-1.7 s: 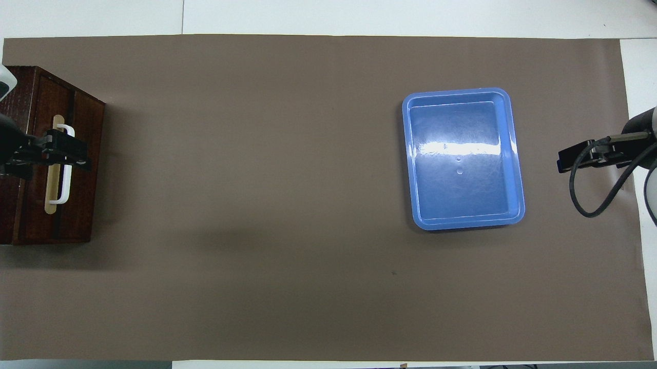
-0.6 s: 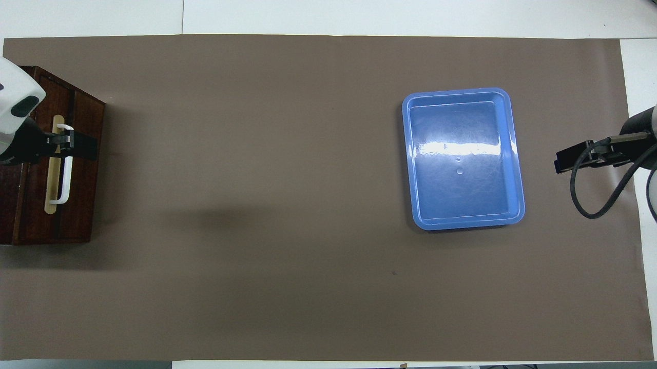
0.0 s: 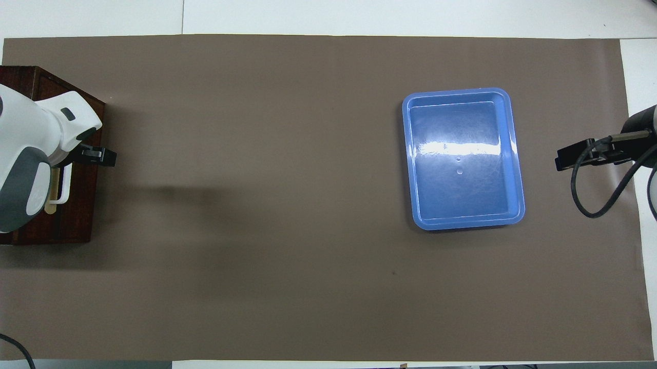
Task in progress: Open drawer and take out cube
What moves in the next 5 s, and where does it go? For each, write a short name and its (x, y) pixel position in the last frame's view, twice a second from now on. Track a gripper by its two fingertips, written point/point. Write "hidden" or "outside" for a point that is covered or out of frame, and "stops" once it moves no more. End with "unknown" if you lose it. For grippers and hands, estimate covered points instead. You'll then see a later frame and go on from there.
wooden drawer with white handle: (43, 161) (52, 161) (60, 161) (74, 161) stops
yellow cube: hidden hidden hidden hidden hidden (79, 167) (79, 167) (79, 167) (78, 168) (76, 159) (109, 149)
robot's left gripper: (107, 158)/(59, 150) (113, 152)/(68, 142) (157, 145)/(113, 141) (178, 148)/(135, 145) (171, 138)/(126, 138) (83, 116)/(31, 131) (81, 141)/(37, 165) (78, 146)/(38, 171) (83, 147)/(53, 169) (80, 144)/(60, 161) (101, 126)/(84, 150)
robot's right gripper: (614, 157)/(560, 163) (614, 157)/(561, 163) (615, 160)/(561, 166) (614, 163)/(561, 169) (615, 163)/(561, 169) (616, 164)/(562, 170) (616, 164)/(562, 170) (615, 164)/(562, 170) (615, 164)/(562, 170) (577, 180)/(527, 173) (459, 204)/(420, 176)

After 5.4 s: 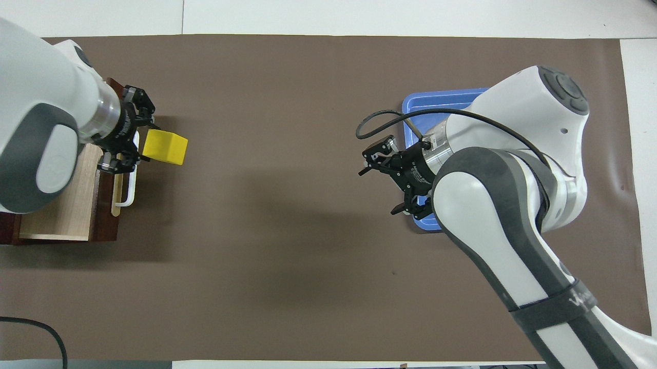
yellow cube: (165, 147) (233, 173) (253, 183) (267, 191) (269, 192) (269, 192) (270, 194) (268, 192) (292, 173) (351, 137) (393, 139)
robot's left gripper: (178, 136)/(172, 163) (223, 166)/(225, 192) (241, 173)/(246, 199) (251, 181)/(255, 207) (252, 181)/(256, 206) (252, 181)/(256, 207) (253, 184)/(257, 209) (246, 176)/(252, 208) (168, 146)/(174, 189) (126, 143)/(123, 185) (89, 139)/(86, 180)
robot's right gripper: (384, 209)/(356, 173) (350, 215)/(330, 175) (317, 200)/(304, 160) (294, 209)/(281, 168) (286, 216)/(272, 176) (283, 217)/(270, 177) (277, 207)/(268, 181) (276, 205)/(268, 180) (280, 195)/(274, 170) (352, 153)/(349, 128) (424, 151)/(421, 127)

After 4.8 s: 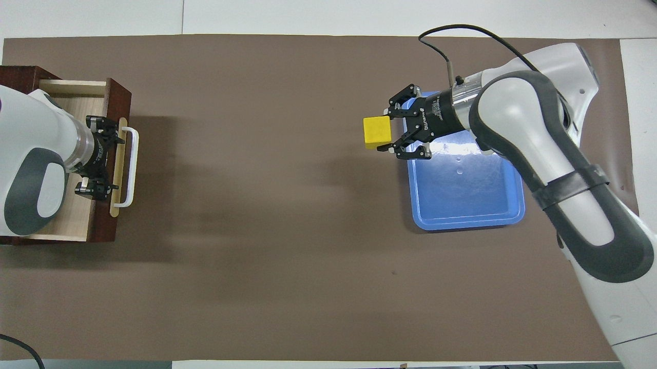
wooden drawer with white handle: (74, 161) (54, 161) (45, 161) stops
yellow cube: (378, 131) (421, 152) (439, 175) (441, 192) (438, 198) stops
robot's left gripper: (113, 142)/(108, 184) (53, 139)/(54, 180) (51, 136)/(51, 178) (80, 130)/(65, 174) (90, 160)/(38, 183) (97, 177)/(43, 185) (106, 187)/(52, 193) (95, 188)/(41, 193) (84, 187)/(28, 193) (87, 187)/(31, 193) (92, 171)/(39, 177)
robot's right gripper: (400, 147)/(397, 123) (435, 172)/(430, 149) (441, 205)/(433, 185) (442, 204)/(436, 183) (436, 211)/(431, 191) (441, 218)/(432, 184) (450, 196)/(441, 159) (505, 188)/(477, 151) (566, 167)/(519, 154) (623, 148)/(568, 157) (628, 161)/(574, 168)

